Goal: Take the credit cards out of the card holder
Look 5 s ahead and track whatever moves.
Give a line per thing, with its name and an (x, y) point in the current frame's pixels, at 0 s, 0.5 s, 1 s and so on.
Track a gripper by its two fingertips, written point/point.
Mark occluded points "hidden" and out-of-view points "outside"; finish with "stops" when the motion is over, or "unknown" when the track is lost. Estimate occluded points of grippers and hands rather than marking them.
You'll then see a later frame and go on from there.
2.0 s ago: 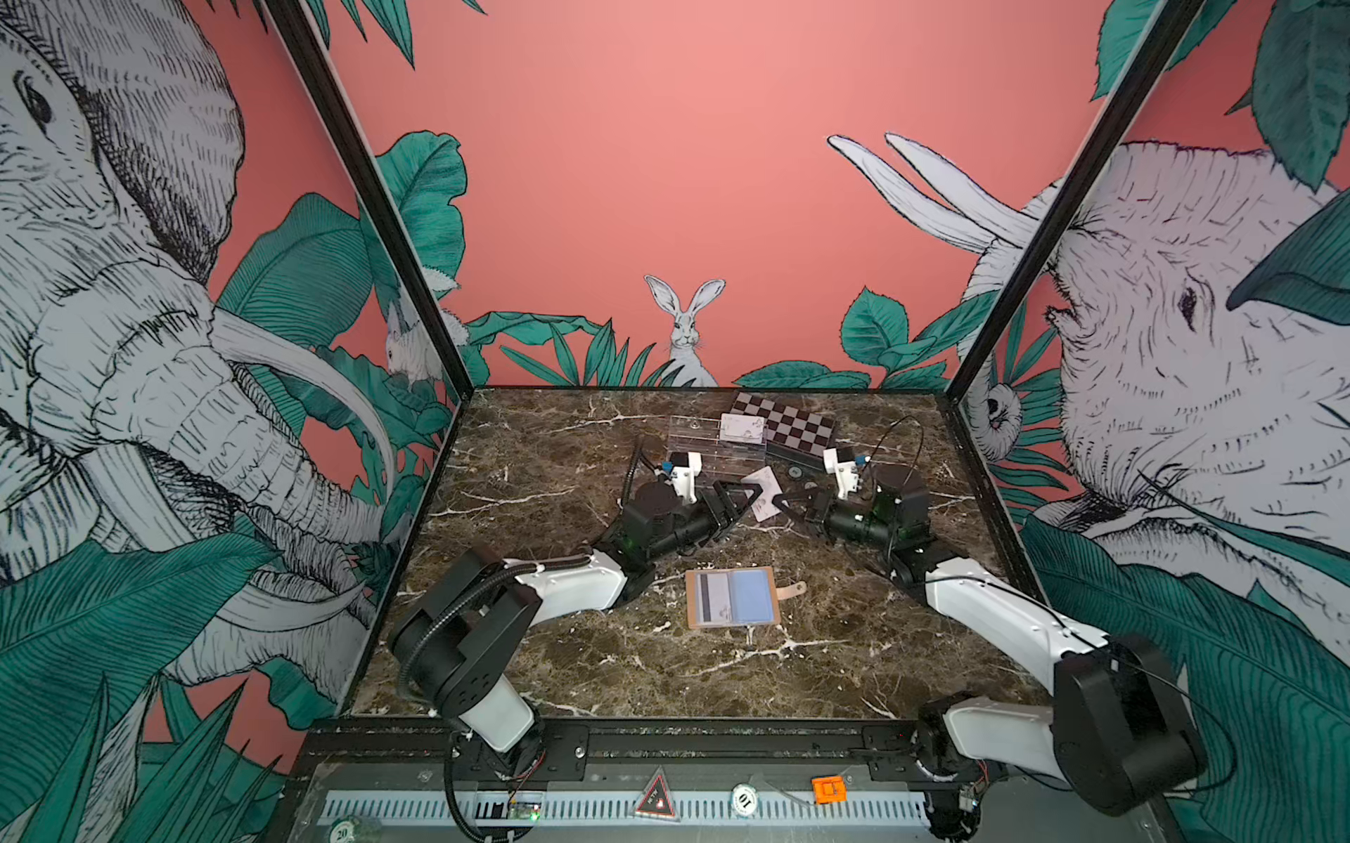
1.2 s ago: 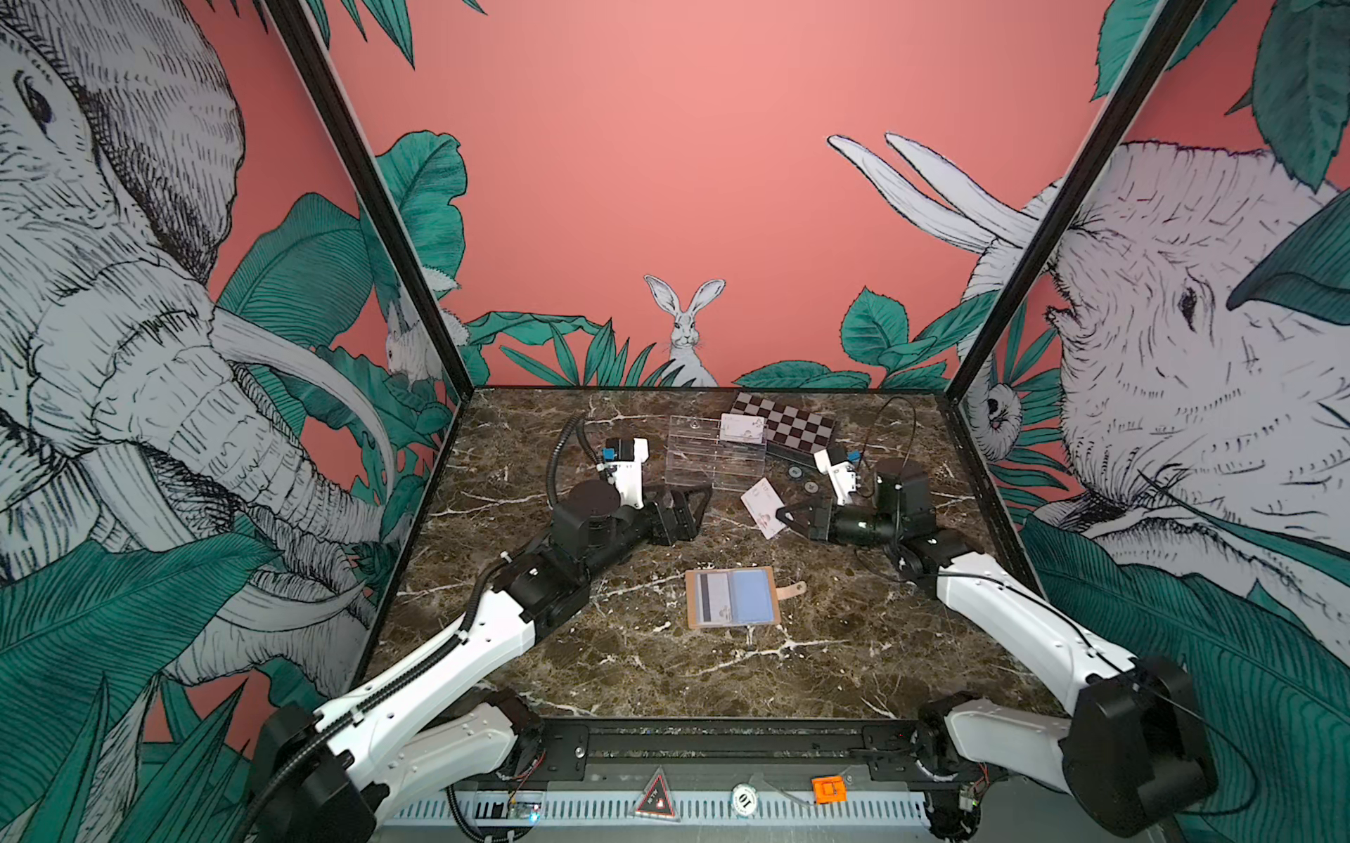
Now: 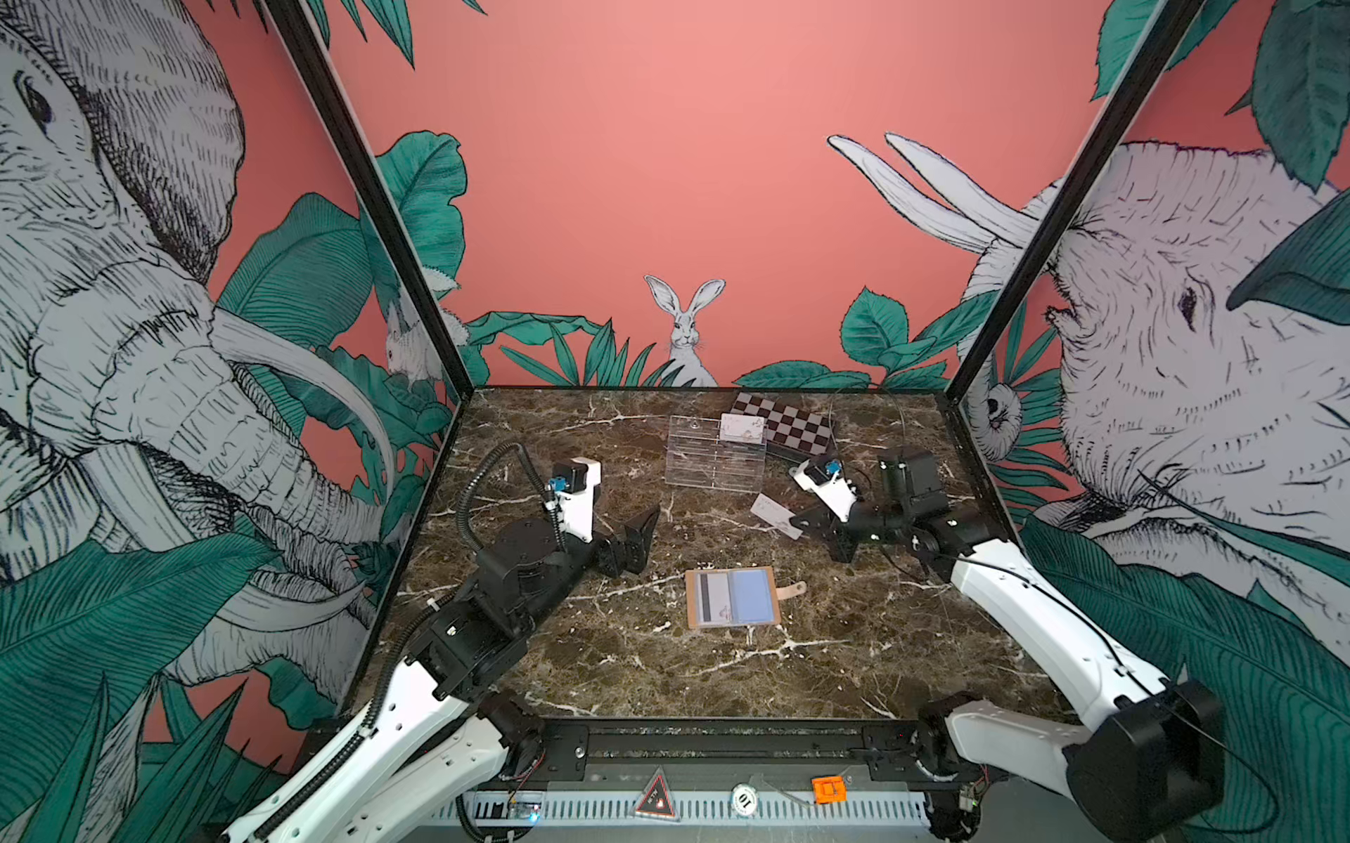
pale pink credit card: (776, 516) (775, 497) (773, 469) (754, 441) (744, 429) stops
robot's left gripper: (602, 489)/(658, 507) (592, 495)/(649, 513) (596, 505)/(652, 523) (606, 503)/(661, 519) (623, 502)/(676, 518) (628, 503)/(681, 519) (628, 503)/(680, 519) (627, 502)/(680, 519) (627, 503)/(680, 519) (627, 503)/(679, 517) (617, 520)/(668, 527)
robot's right gripper: (790, 522)/(791, 521) (789, 506)/(790, 504) (790, 477)/(790, 475) (773, 446)/(773, 444) (761, 428)/(761, 426) (755, 419)/(755, 417) (754, 420)/(754, 418) (752, 427)/(752, 425) (750, 425)/(751, 418) (751, 405)/(759, 383) (784, 364)/(822, 327)

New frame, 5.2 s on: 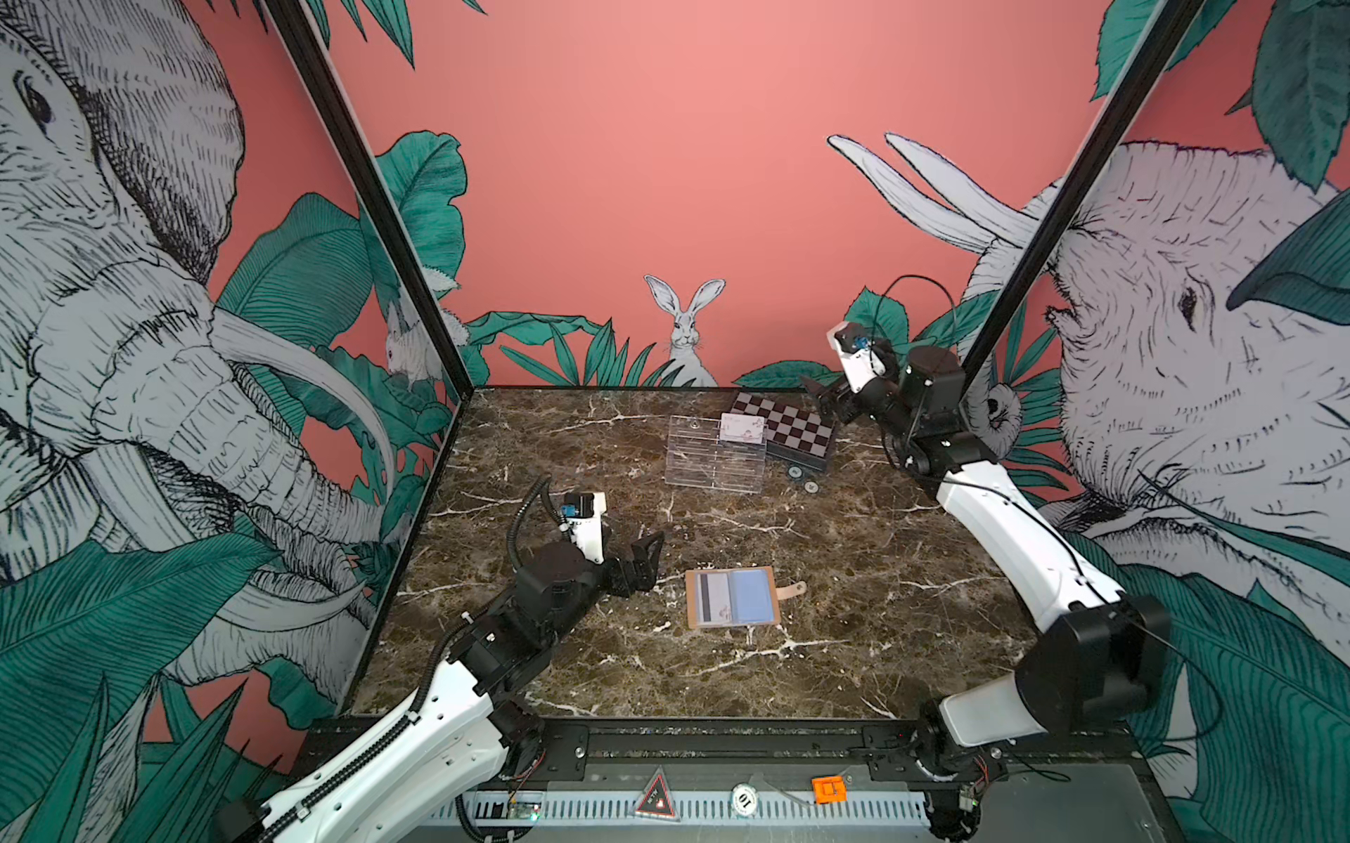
robot's left gripper: (612, 530)/(662, 534) (620, 551)/(665, 550) (651, 585)/(689, 575) (659, 601)/(692, 585) (671, 613)/(701, 596) (683, 610)/(708, 595) (694, 603)/(709, 593) (694, 603)/(709, 594) (688, 611)/(704, 602) (699, 603)/(702, 601) (702, 600)/(702, 600)
robot's right gripper: (801, 377)/(847, 344) (856, 404)/(914, 394) (860, 448)/(908, 453) (832, 501)/(861, 514) (790, 545)/(811, 556) (761, 575)/(774, 580) (759, 583)/(764, 585) stops

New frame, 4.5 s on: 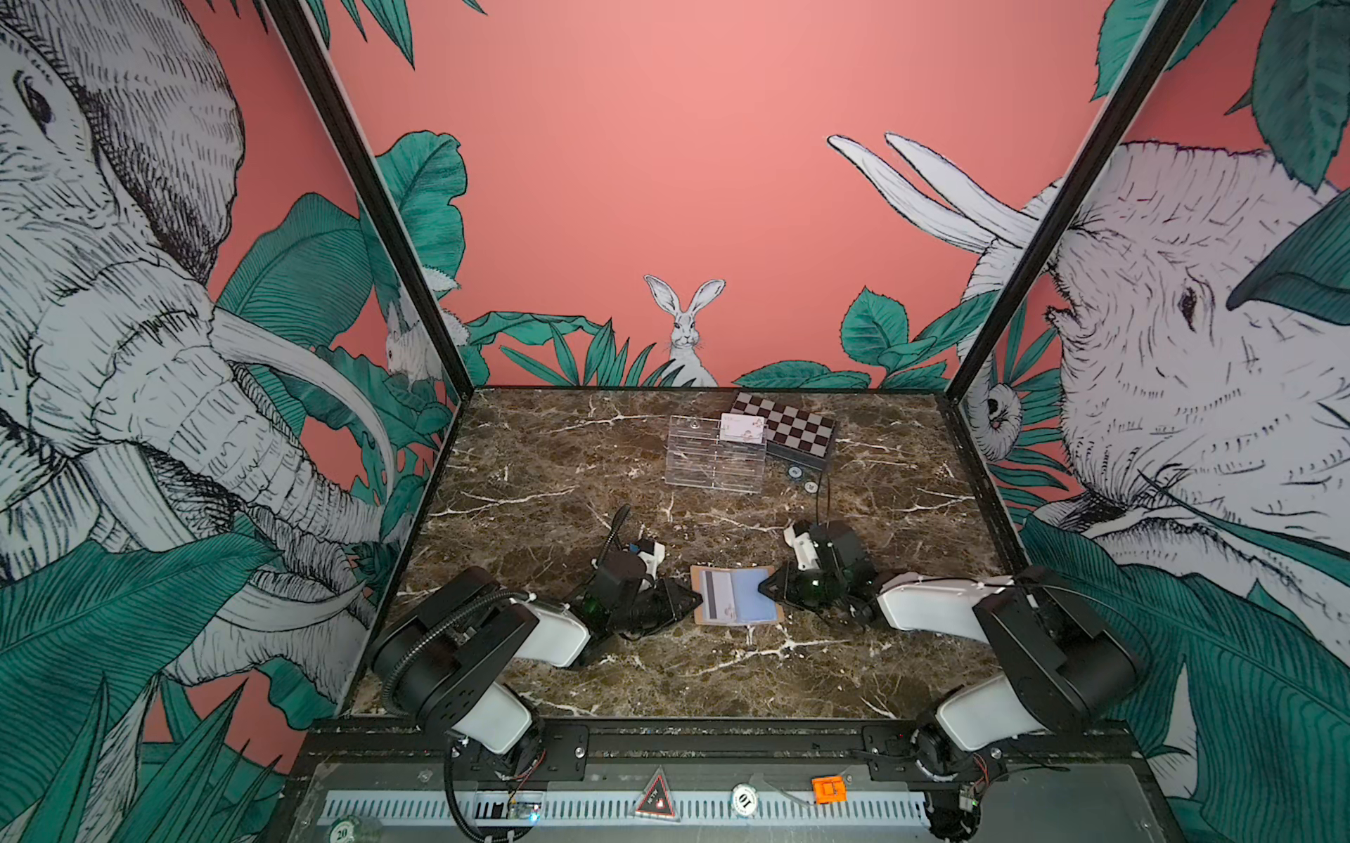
robot's right gripper: (760, 588)/(762, 589) (757, 585)/(764, 588) (753, 559)/(789, 567) (722, 576)/(770, 573) (705, 583)/(753, 577) (702, 587)/(751, 580) (704, 586)/(752, 576) (717, 586)/(762, 574) (707, 580)/(753, 568) stops

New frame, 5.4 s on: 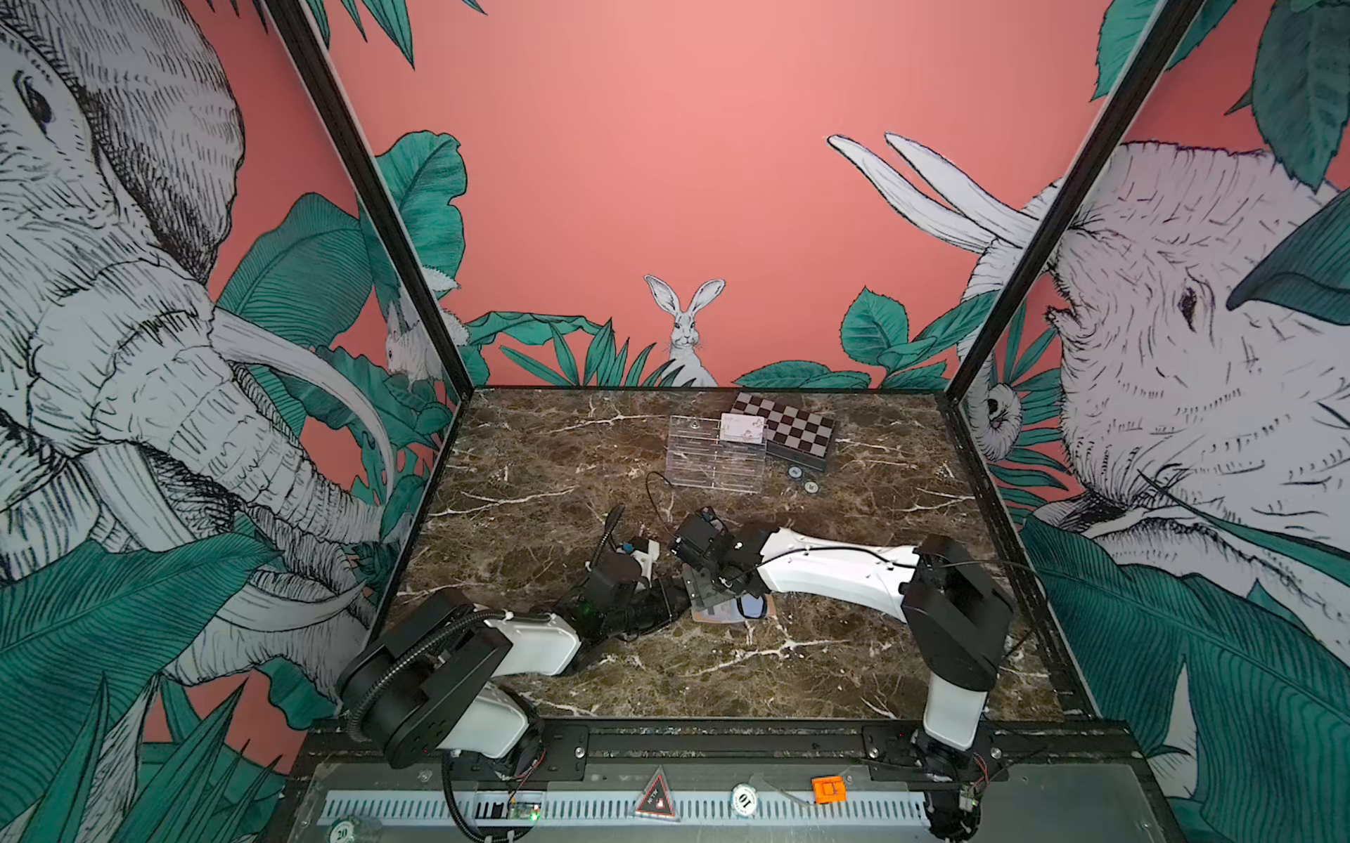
robot's right gripper: (700, 588)/(746, 570) (711, 583)/(756, 564) (710, 573)/(759, 561) (700, 581)/(747, 570) (700, 581)/(748, 570) (700, 582)/(748, 571) (702, 581)/(749, 567) (711, 579)/(758, 563) (732, 583)/(780, 567) (778, 578)/(832, 570) (797, 579)/(848, 578)

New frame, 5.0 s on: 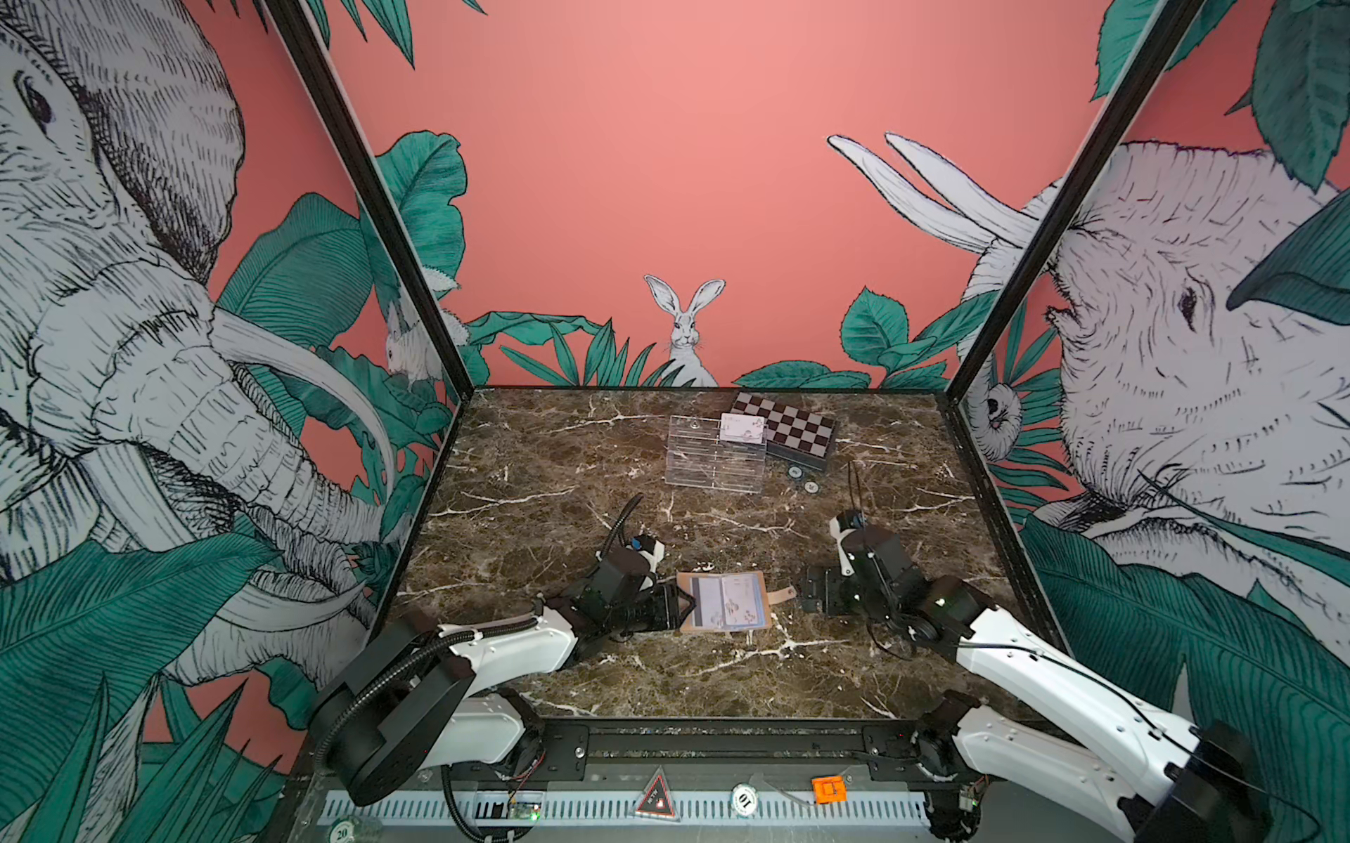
robot's left gripper: (675, 606)/(695, 604) (633, 571)/(677, 569) (645, 554)/(688, 555) (698, 573)/(729, 573) (711, 597)/(734, 592) (710, 608)/(726, 600) (711, 610)/(724, 602) stops
robot's right gripper: (797, 580)/(847, 578) (807, 574)/(855, 578) (804, 563)/(844, 574) (790, 559)/(799, 563) (761, 584)/(763, 585) (755, 595)/(757, 596) stops

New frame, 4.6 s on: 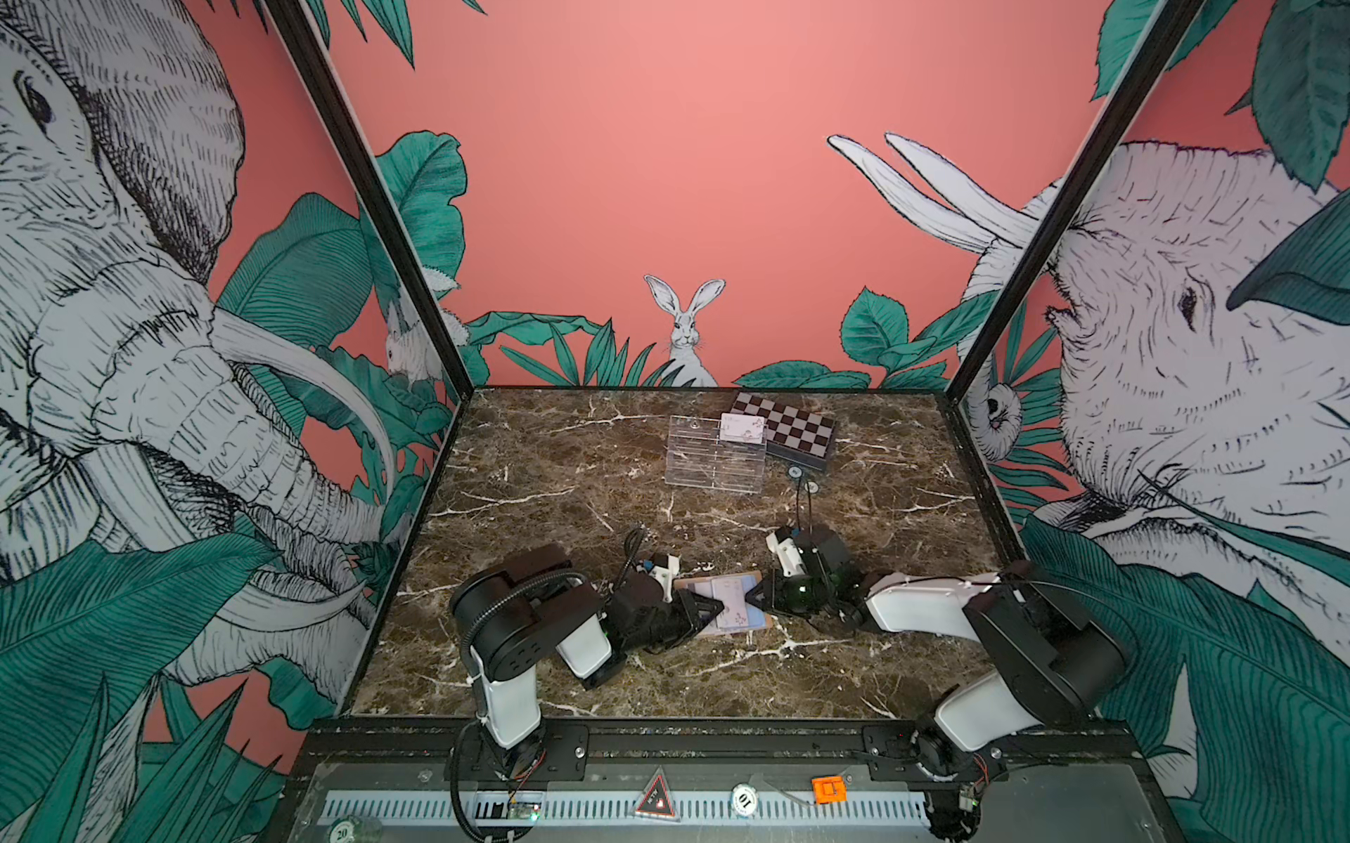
pale pink credit card: (730, 603) (728, 603) (724, 604) (720, 605) (717, 605) (707, 600) (690, 581) (687, 559) (696, 540) (732, 500) (757, 485)
robot's left gripper: (717, 611)/(722, 607) (718, 612)/(719, 612) (712, 614)/(713, 613) (711, 615)/(718, 610) (716, 613)/(717, 612) (707, 606)/(707, 606) (683, 589)/(684, 589) (682, 573)/(683, 573) (693, 549)/(693, 548) (732, 508)/(733, 507) (755, 489)/(755, 488)
robot's right gripper: (746, 599)/(747, 599) (746, 599)/(747, 599) (746, 599)/(747, 599) (746, 599)/(747, 599) (746, 599)/(747, 599) (746, 600)/(747, 600) (745, 591)/(746, 591) (735, 554)/(758, 557) (763, 525)/(799, 532) (790, 482)/(813, 501) (795, 471)/(811, 490)

